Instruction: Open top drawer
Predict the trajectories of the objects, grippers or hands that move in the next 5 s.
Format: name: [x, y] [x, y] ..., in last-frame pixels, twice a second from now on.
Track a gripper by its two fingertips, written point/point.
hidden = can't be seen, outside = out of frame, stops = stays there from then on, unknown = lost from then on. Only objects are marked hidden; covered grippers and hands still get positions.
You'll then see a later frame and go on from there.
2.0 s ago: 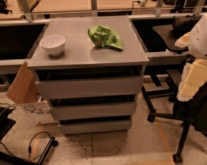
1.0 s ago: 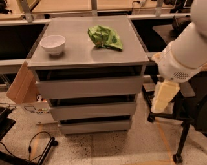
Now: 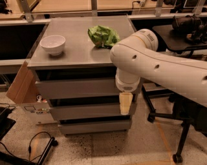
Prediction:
grey top drawer: [90, 82] [90, 82] [90, 82] [90, 82] [90, 82] [90, 82] [90, 82] [90, 82] [90, 85] [90, 88] [90, 91]
robot gripper: [125, 113]/[124, 69] [124, 111]/[124, 69] [124, 112]/[123, 72] [122, 110]/[122, 72] [120, 108]/[120, 73] [117, 106]/[118, 72] [115, 104]/[116, 72] [113, 101]/[114, 79] [114, 100]/[115, 85] [116, 99]/[117, 88] [118, 98]/[119, 92]

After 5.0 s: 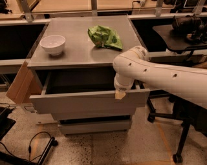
grey top drawer: [90, 91] [90, 91] [90, 91] [90, 91] [90, 91] [90, 93] [90, 98] [90, 102] [90, 104] stops
robot gripper: [118, 98]/[119, 92] [119, 100]/[119, 92] [119, 104]/[120, 88] [119, 110]/[121, 81] [118, 115]/[121, 81] [115, 119]/[118, 90] [116, 116]/[117, 105] [116, 122]/[118, 99] [115, 126]/[118, 94] [114, 129]/[118, 90] [114, 127]/[117, 86]

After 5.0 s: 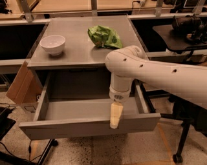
grey top drawer: [90, 105] [90, 105] [90, 105] [90, 105] [90, 105] [90, 107] [90, 110] [90, 110] [90, 110] [90, 113] [90, 119]
robot gripper: [114, 127]/[117, 86] [120, 114]/[121, 89] [134, 114]/[133, 107] [137, 115]/[136, 111] [135, 113]/[134, 110] [134, 118]/[133, 115] [134, 123]/[133, 120] [132, 124]/[131, 119] [132, 125]/[131, 119] [132, 129]/[132, 116] [130, 139]/[134, 107]

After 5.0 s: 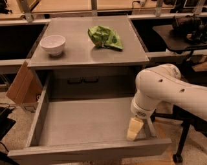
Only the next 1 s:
robot gripper: [130, 139]/[134, 107] [134, 126]/[135, 108] [143, 103]/[142, 98]

